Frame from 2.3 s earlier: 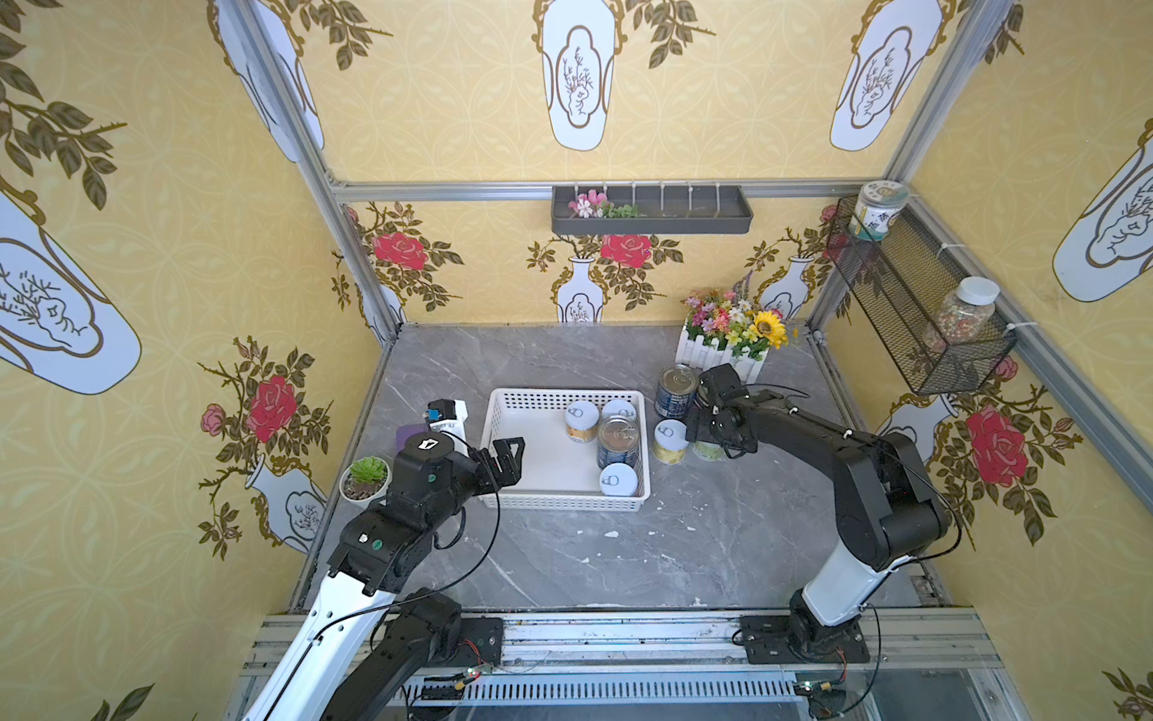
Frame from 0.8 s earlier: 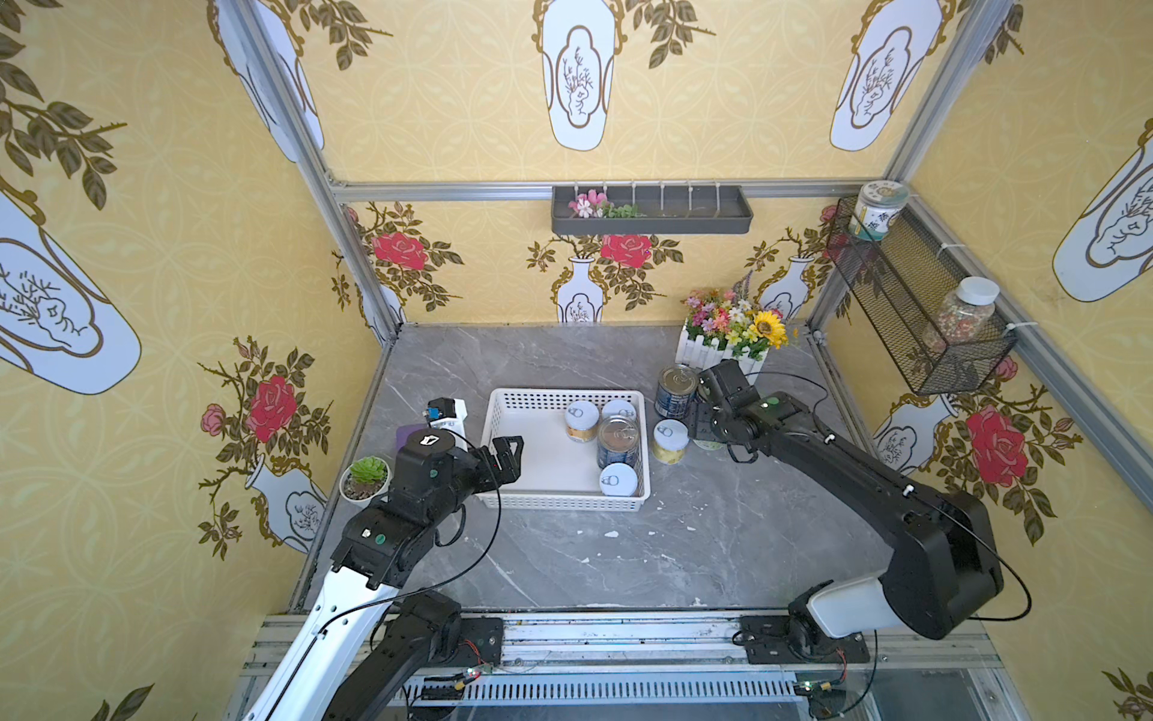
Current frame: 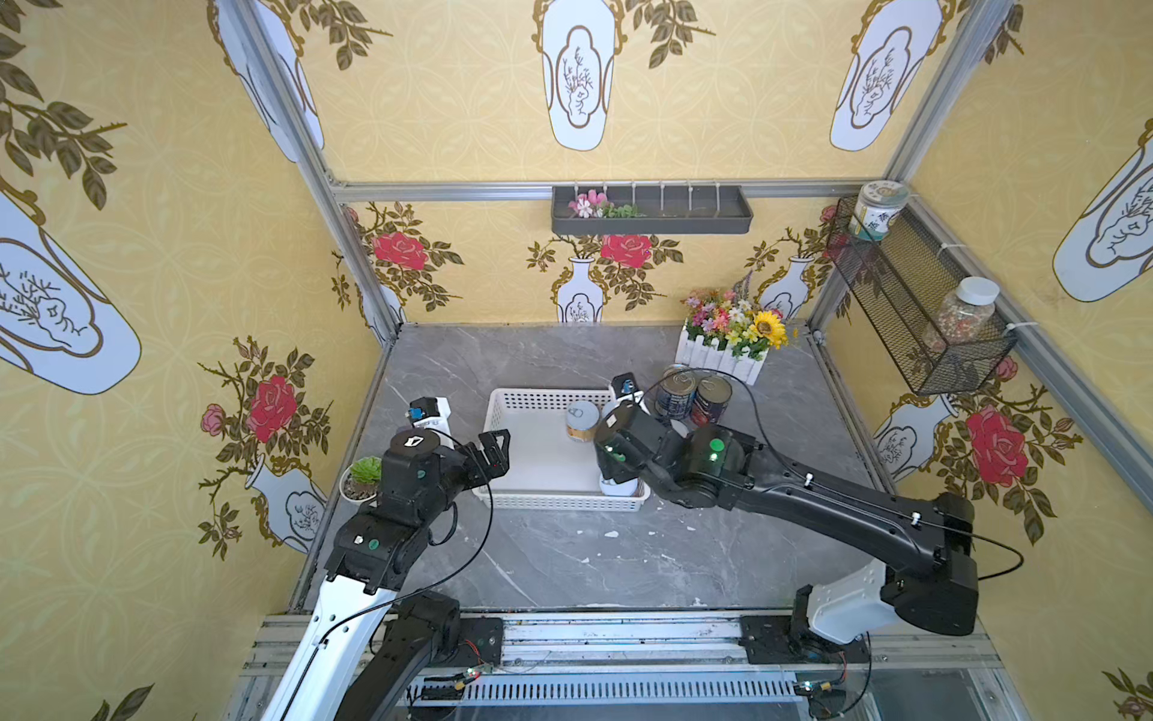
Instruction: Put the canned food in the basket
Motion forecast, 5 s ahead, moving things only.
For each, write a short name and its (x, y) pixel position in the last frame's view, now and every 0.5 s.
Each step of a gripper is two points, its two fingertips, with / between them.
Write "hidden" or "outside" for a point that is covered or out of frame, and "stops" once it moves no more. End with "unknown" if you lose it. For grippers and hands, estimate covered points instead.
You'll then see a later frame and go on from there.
right gripper: (609, 481)/(600, 452) (551, 497)/(541, 469) (550, 487)/(542, 460) (549, 477)/(543, 451) (547, 469)/(543, 443) (541, 471)/(535, 445) (526, 481)/(517, 454) (525, 486)/(515, 458) (542, 480)/(533, 452) (602, 476)/(589, 452) (681, 464)/(667, 444)

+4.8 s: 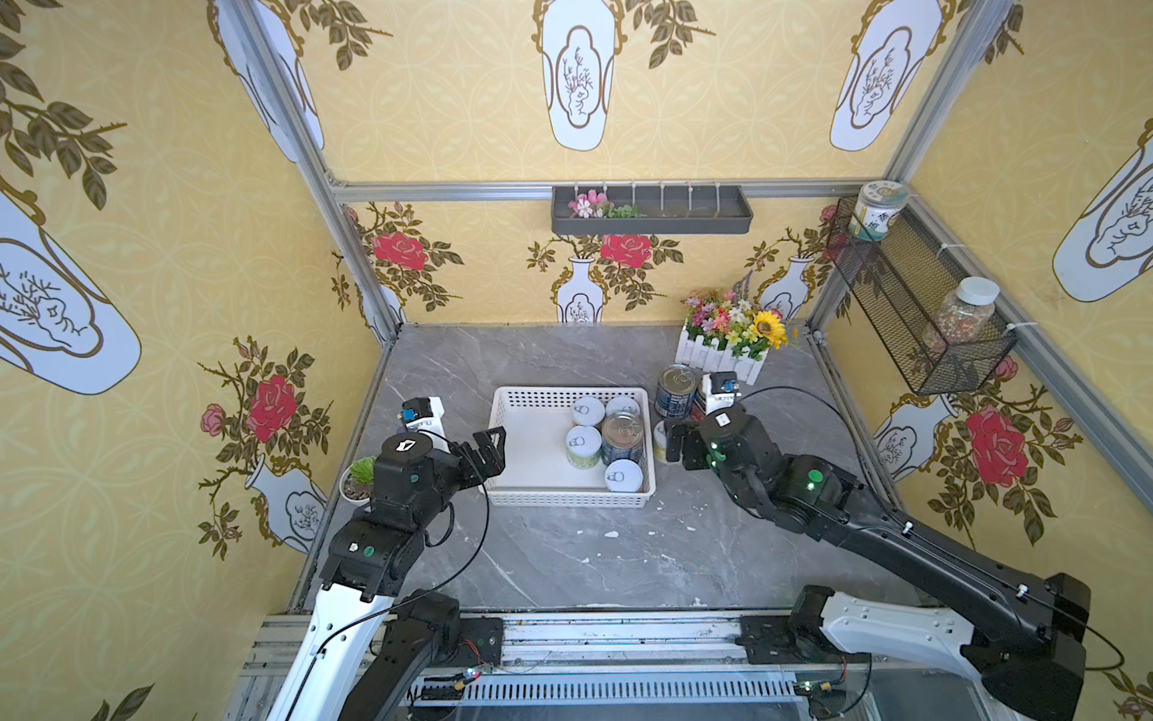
right gripper: (686, 469)/(667, 452) (674, 456)/(668, 432) (661, 451)/(662, 425) (655, 449)/(658, 425) (654, 447)/(658, 424) (658, 449)/(660, 425) (657, 459)/(655, 433) (632, 494)/(624, 462) (593, 496)/(585, 466) (562, 496)/(553, 468) (558, 491)/(551, 463)

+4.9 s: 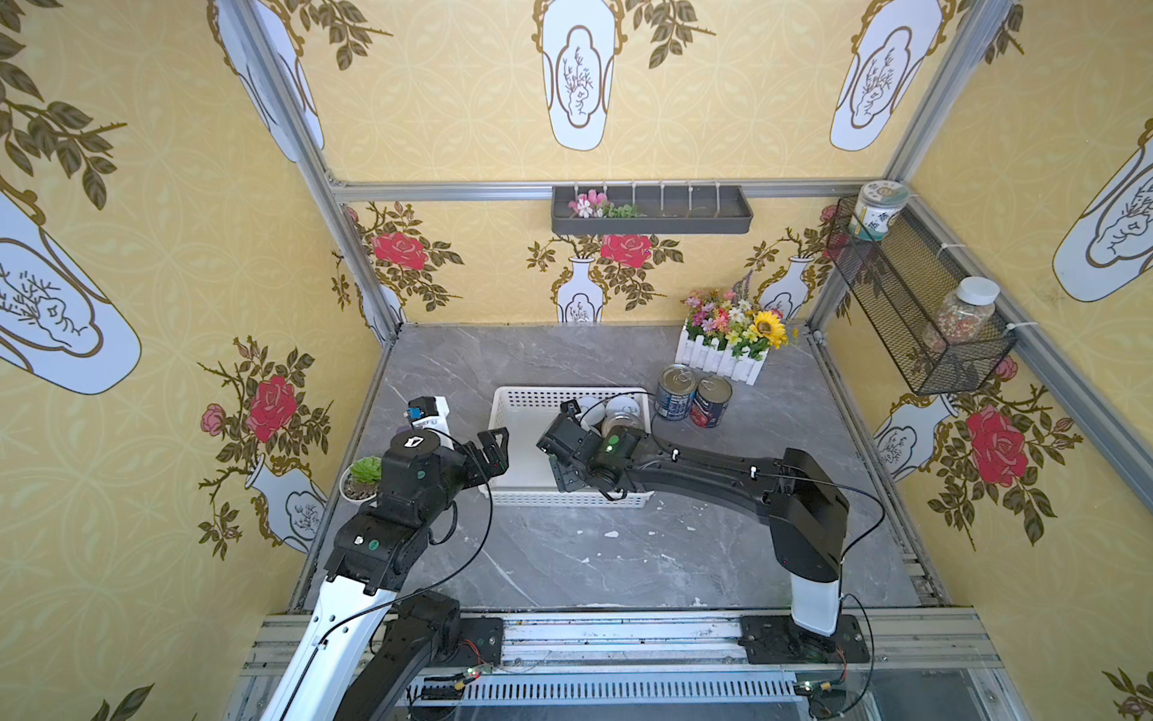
right gripper: (560, 490)/(553, 463) (551, 492)/(544, 463) (554, 490)/(560, 466) (559, 487)/(582, 469) (565, 484)/(604, 472) (569, 483)/(612, 469) (568, 482)/(610, 461) (566, 478)/(608, 457) (564, 479)/(609, 459) (566, 482)/(609, 466) (570, 484)/(612, 470)

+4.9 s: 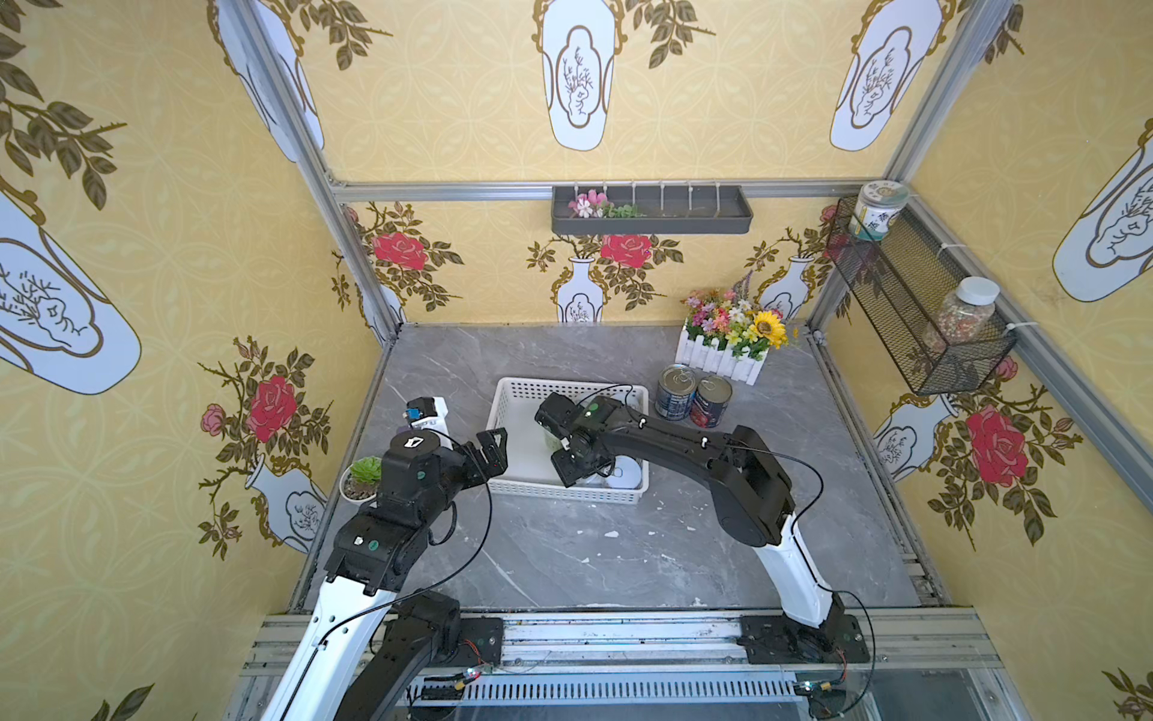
small yellow-label can: (587, 463) (603, 458) (663, 469) (691, 473) (678, 469) stops
right gripper: (568, 485)/(609, 472) (580, 479)/(623, 461) (645, 491)/(659, 464) (676, 492)/(673, 461) (662, 493)/(660, 461) (660, 502)/(659, 470) (658, 496)/(656, 465) (665, 496)/(661, 464) (673, 497)/(668, 464) (669, 499)/(666, 465) (663, 506)/(660, 472)

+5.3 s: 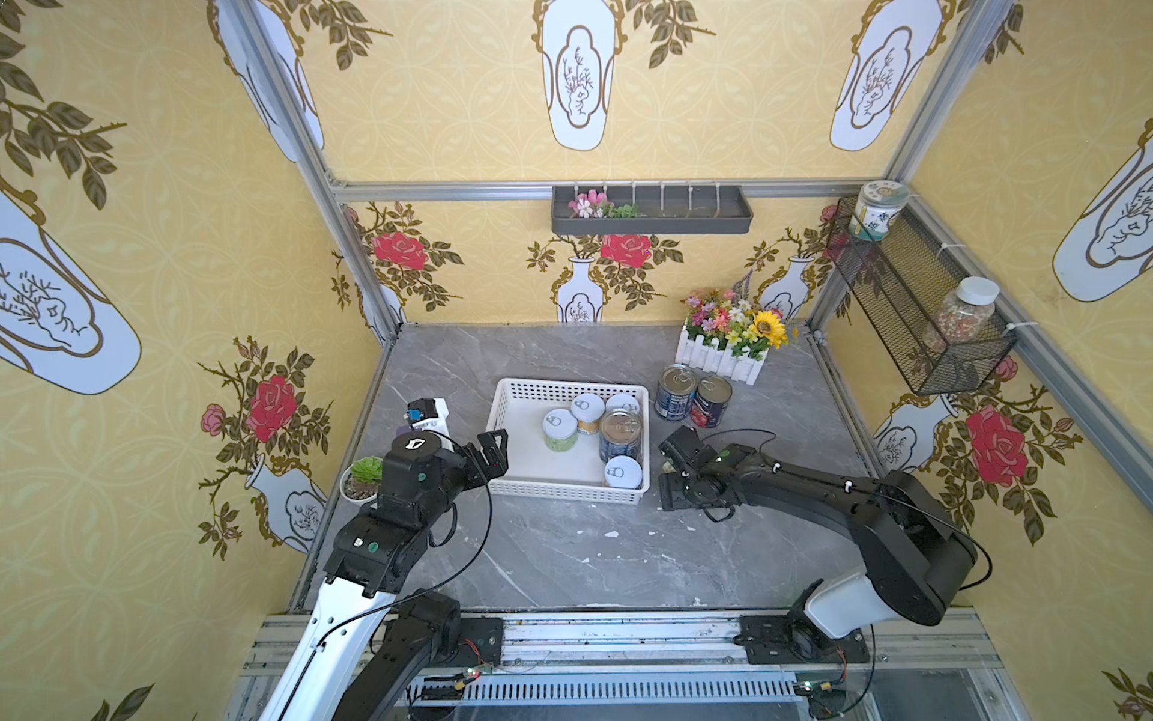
small yellow-label can: (679, 481) (664, 470) (623, 443) (559, 485) (652, 534) (671, 520) (689, 507) (704, 496) stops
right gripper: (663, 510)/(661, 478) (654, 499)/(650, 466) (623, 479)/(612, 447) (568, 517)/(550, 487) (634, 550)/(677, 521) (652, 533)/(695, 511) (670, 516)/(713, 500) (685, 502)/(729, 490) (686, 496)/(735, 482) stops

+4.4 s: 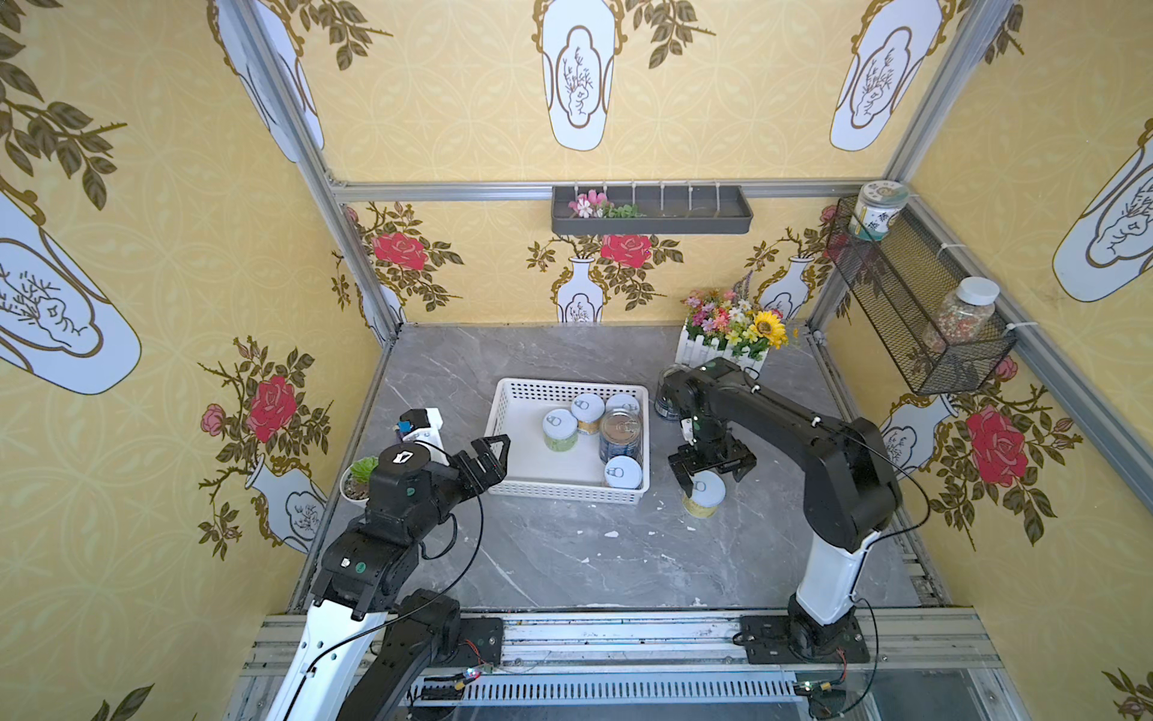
small yellow-label can: (703, 494) (702, 493) (701, 492) (656, 469) (604, 457) (579, 465) stops
right gripper: (686, 492)/(740, 476) (685, 491)/(735, 477) (683, 490)/(729, 479) (635, 476)/(681, 461) (583, 468)/(629, 449) (558, 473)/(603, 453) (562, 475)/(607, 455) (559, 480)/(606, 455) (569, 462)/(609, 432) (649, 403)/(655, 381) (704, 385)/(750, 397)

